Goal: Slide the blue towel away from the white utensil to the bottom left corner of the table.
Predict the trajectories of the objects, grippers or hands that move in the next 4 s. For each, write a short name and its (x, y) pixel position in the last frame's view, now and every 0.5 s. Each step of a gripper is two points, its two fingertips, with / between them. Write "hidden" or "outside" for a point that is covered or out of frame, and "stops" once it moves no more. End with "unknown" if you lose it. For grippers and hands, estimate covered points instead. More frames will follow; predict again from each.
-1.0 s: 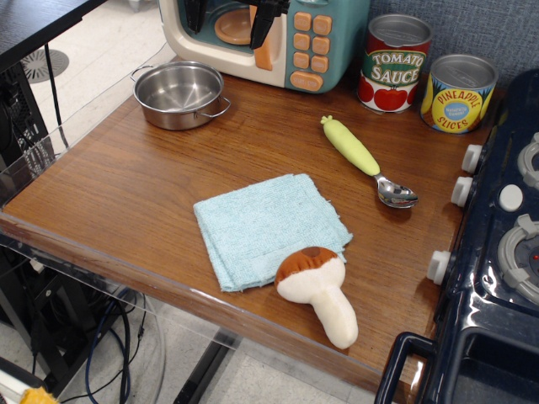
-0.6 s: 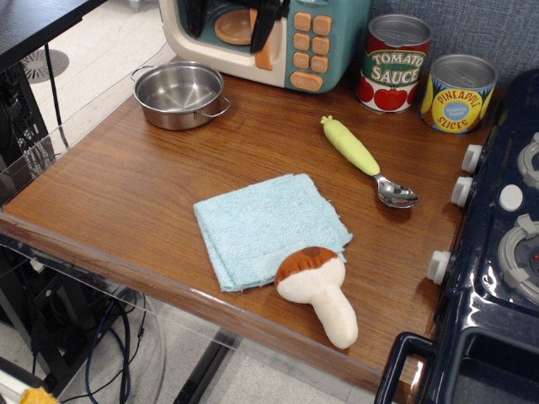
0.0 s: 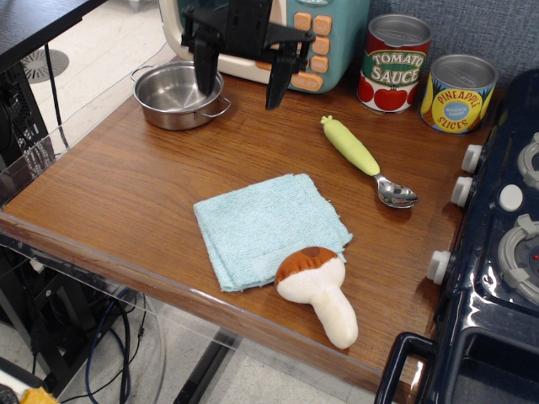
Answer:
light blue towel: (269, 231) (269, 231) (269, 231) (254, 227) (229, 221) (185, 198) (131, 175) (103, 171) (99, 172)
black robot gripper: (205, 94)/(270, 109) (219, 162)/(282, 180) (232, 229)/(293, 252) (222, 228)/(279, 249) (199, 215)/(256, 236) (155, 194)/(212, 209) (104, 173)/(161, 180) (74, 167)/(133, 173) (61, 155)/(123, 160)

